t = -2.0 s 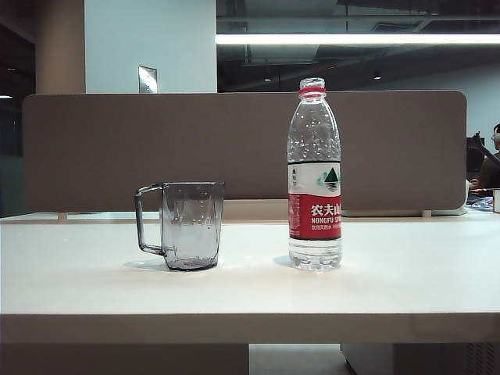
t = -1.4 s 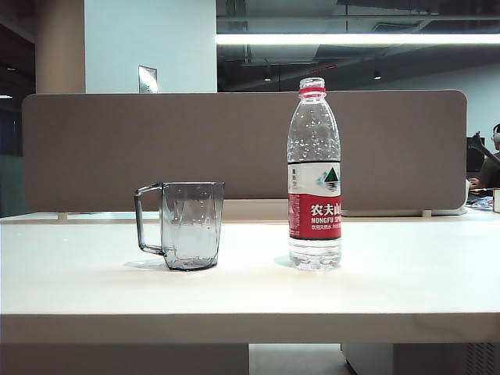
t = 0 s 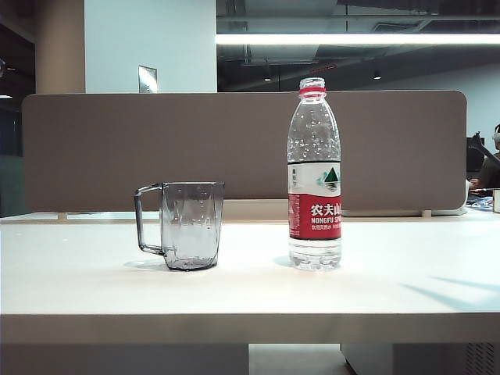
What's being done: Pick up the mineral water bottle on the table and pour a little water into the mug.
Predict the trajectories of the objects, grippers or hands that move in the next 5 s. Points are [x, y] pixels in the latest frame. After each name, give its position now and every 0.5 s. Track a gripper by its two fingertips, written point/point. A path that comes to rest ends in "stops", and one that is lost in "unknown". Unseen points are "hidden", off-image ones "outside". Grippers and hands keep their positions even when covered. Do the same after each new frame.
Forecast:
clear water bottle with red label: [314, 177] [314, 177] [314, 177] [314, 177] [314, 177] [309, 177] [303, 177] [299, 176] [299, 176] [299, 175] [304, 173]
robot's right gripper: outside [390, 67]/[417, 72] [384, 169]/[410, 169] [345, 216]/[395, 216] [300, 187]/[362, 192] [273, 196]/[327, 201] [267, 210]/[320, 213] [265, 208]/[314, 211] [274, 210]/[305, 211] [277, 210]/[307, 207] [296, 206]/[323, 193]

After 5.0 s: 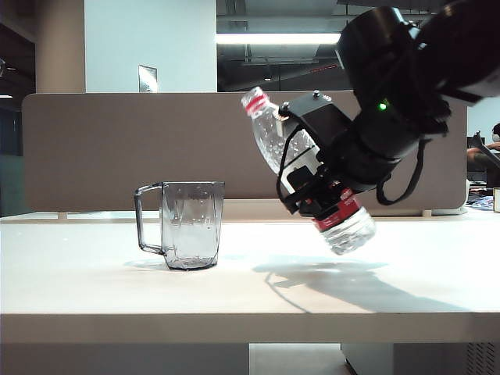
clear water bottle with red label: [304, 173] [300, 165] [304, 163] [301, 158] [295, 143] [293, 138] [295, 136] [297, 134] [286, 117] [291, 151] [294, 176]
robot's right gripper: [298, 208]/[325, 194] [309, 195]/[326, 173] [322, 193]/[329, 166] [321, 181]/[322, 152] [316, 160]/[315, 130] [316, 159]/[315, 129] [317, 159]/[316, 129] [318, 159]/[320, 129] [277, 150]/[303, 142] [271, 175]/[299, 177] [269, 208]/[297, 211]

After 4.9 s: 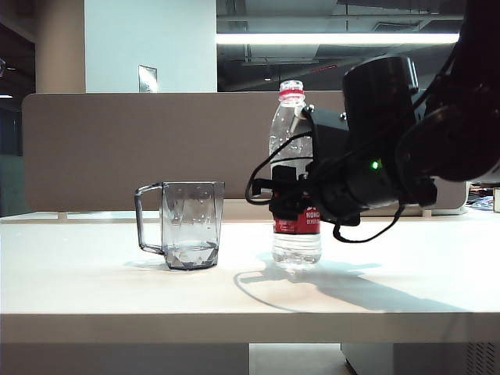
clear water bottle with red label: [295, 176] [289, 176] [282, 176] stops
robot's right gripper: [270, 206]/[299, 209] [261, 209]/[293, 213] [249, 220]/[299, 226] [295, 178]/[345, 185] [386, 134]/[386, 134] [404, 168]/[405, 168] [434, 164]/[435, 164] outside outside outside outside

